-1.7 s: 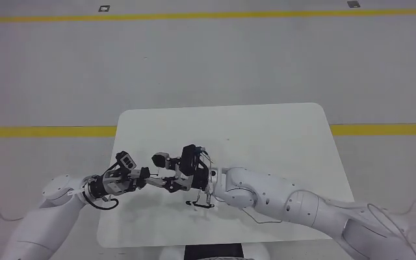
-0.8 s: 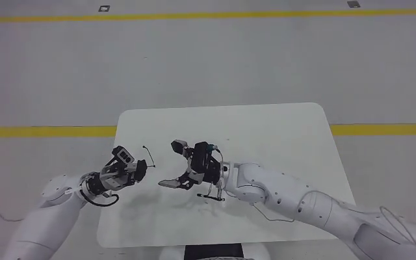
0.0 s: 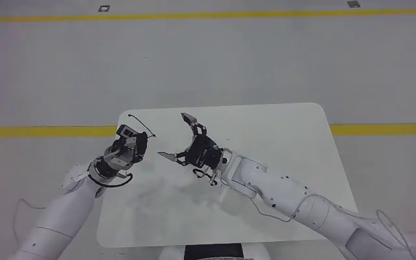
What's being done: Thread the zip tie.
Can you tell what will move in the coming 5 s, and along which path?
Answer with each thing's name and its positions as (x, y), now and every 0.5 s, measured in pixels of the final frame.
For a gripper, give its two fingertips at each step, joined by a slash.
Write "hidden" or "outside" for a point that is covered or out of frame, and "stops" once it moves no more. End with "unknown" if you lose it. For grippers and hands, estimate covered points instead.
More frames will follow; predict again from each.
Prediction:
thin black zip tie: (145, 127) (149, 118) (152, 112) (155, 108) stops
robot's left gripper: (148, 139)/(147, 138) (150, 133)/(150, 133) (160, 121)/(160, 121) stops
robot's right gripper: (158, 157)/(184, 113) (159, 154)/(187, 110) (172, 136)/(207, 98) (169, 132)/(203, 93) (165, 130)/(189, 100) (164, 123)/(172, 112) (161, 123)/(168, 112) (161, 120)/(167, 112) (164, 118)/(169, 112) (164, 118)/(168, 113) (166, 115)/(167, 115)

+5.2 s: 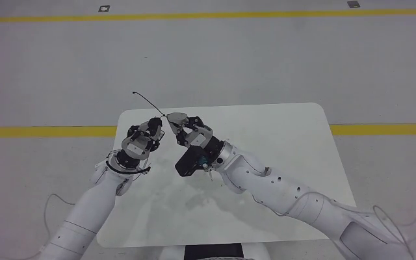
thin black zip tie: (154, 107) (154, 107) (154, 107) (154, 107) (154, 107) (155, 105) (161, 109) (167, 119) stops
robot's right gripper: (167, 115)/(167, 115) (168, 115)/(168, 115) (167, 116)/(168, 114) (166, 116)/(168, 113) (164, 118)/(168, 113) (165, 116)/(166, 115) (167, 119)/(168, 118) (175, 121)/(176, 121) (180, 123)/(180, 123) (180, 124)/(180, 123) (171, 145)/(194, 107)

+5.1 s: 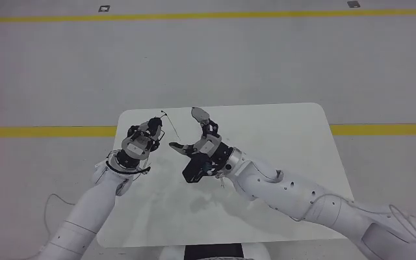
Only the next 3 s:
robot's right gripper: (172, 137)/(188, 113) (168, 141)/(187, 113) (172, 125)/(174, 122) (178, 124)/(178, 123) (181, 125)/(181, 124) (197, 130)/(222, 105) (202, 127)/(239, 98)

